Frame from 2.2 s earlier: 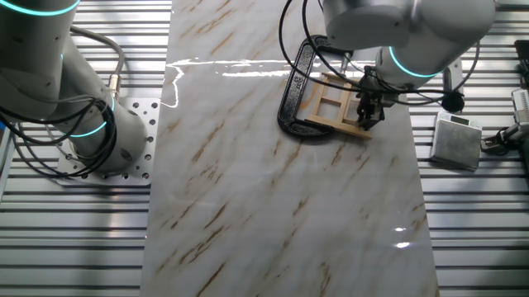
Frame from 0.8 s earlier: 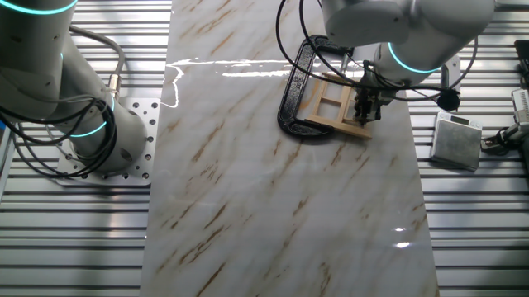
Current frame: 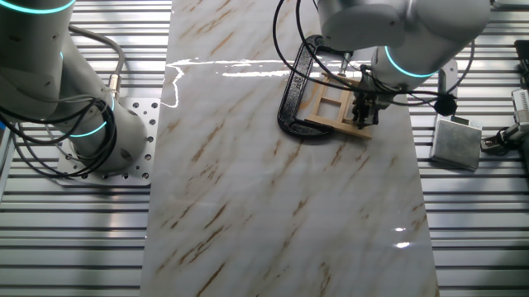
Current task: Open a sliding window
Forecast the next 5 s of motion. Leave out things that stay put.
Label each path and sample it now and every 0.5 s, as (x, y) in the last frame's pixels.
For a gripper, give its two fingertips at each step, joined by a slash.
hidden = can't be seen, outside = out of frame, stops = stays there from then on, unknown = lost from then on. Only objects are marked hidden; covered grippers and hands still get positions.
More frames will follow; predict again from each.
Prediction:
gripper: (356, 108)/(355, 122) (356, 108)/(355, 123) (356, 108)/(356, 123) (356, 107)/(356, 122) (357, 106)/(357, 121) (358, 103)/(358, 117) (359, 98)/(359, 113) (360, 94)/(360, 111) stops

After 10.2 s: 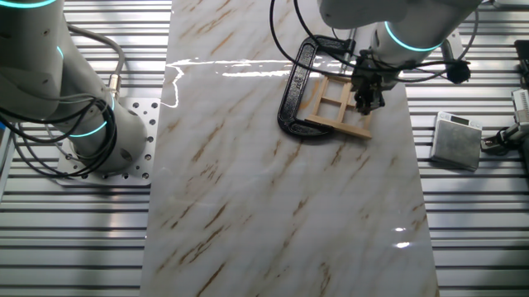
gripper: (353, 93)/(356, 108) (354, 97)/(356, 105) (355, 101)/(355, 101) (355, 101)/(355, 101) (355, 101)/(355, 101) (355, 103)/(355, 103) (357, 117)/(357, 117) (375, 145)/(375, 145) (384, 168)/(384, 168) (385, 174)/(385, 174) (385, 174)/(385, 174)

